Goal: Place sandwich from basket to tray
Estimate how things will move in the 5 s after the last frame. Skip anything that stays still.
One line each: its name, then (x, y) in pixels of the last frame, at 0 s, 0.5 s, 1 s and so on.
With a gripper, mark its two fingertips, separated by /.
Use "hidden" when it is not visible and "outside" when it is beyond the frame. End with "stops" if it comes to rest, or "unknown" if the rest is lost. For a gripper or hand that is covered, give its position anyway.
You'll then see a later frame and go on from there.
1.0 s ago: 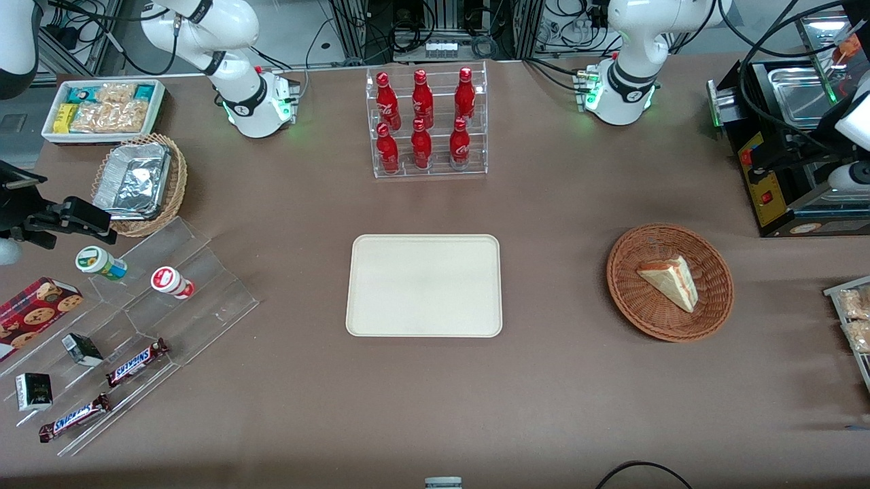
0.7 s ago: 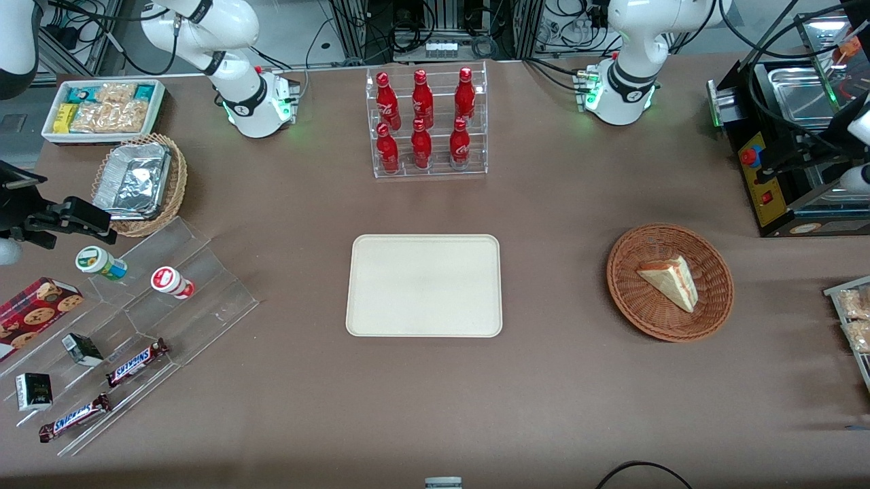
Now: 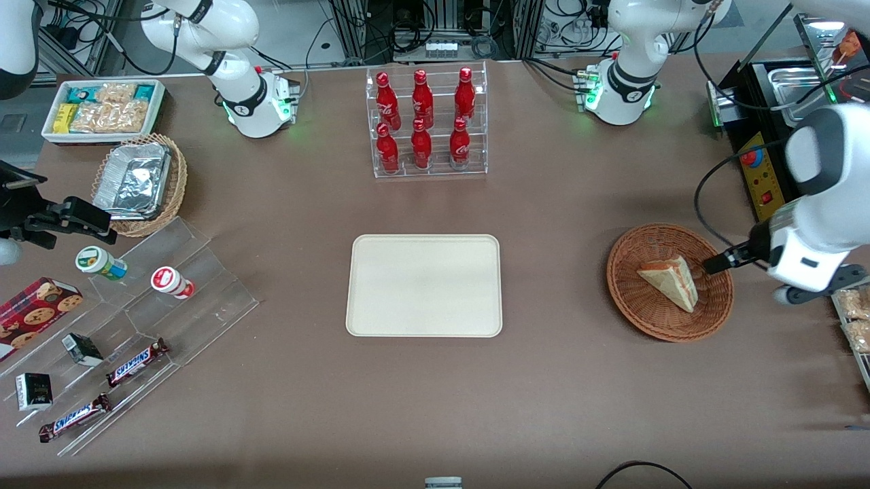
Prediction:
triangular sandwich: (672, 281) (672, 281) (672, 281) (672, 281) (673, 281) (652, 277) (579, 266) (509, 258) (471, 276) stops
gripper: (707, 268)/(747, 251) (689, 275)/(717, 247) (681, 280)/(702, 251) (671, 285)/(689, 256) (666, 282)/(679, 260) (670, 269)/(675, 263) (589, 233)/(596, 230) (499, 233)/(506, 232) (469, 256)/(475, 256) (465, 261)/(472, 261) (457, 262)/(489, 260)

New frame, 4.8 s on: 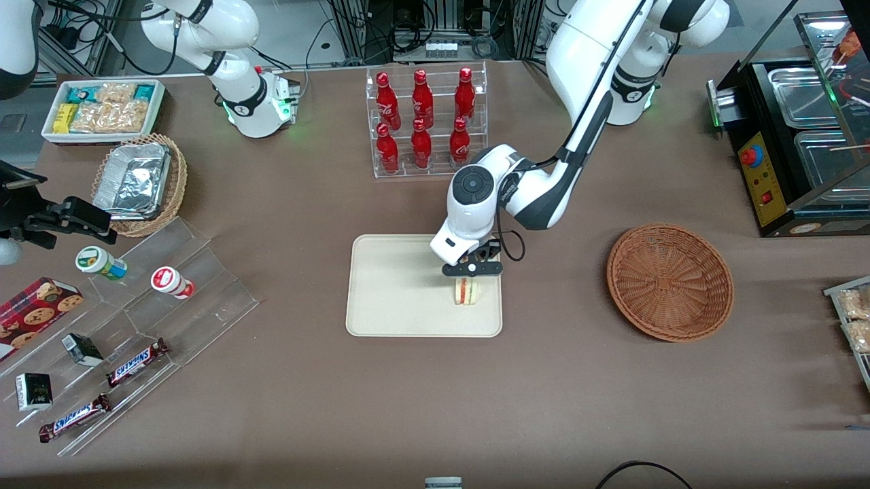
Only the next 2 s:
gripper: (459, 263)/(477, 262) (472, 248)/(513, 243) (551, 207)/(601, 203) (653, 187)/(707, 191) (699, 187)/(752, 190)

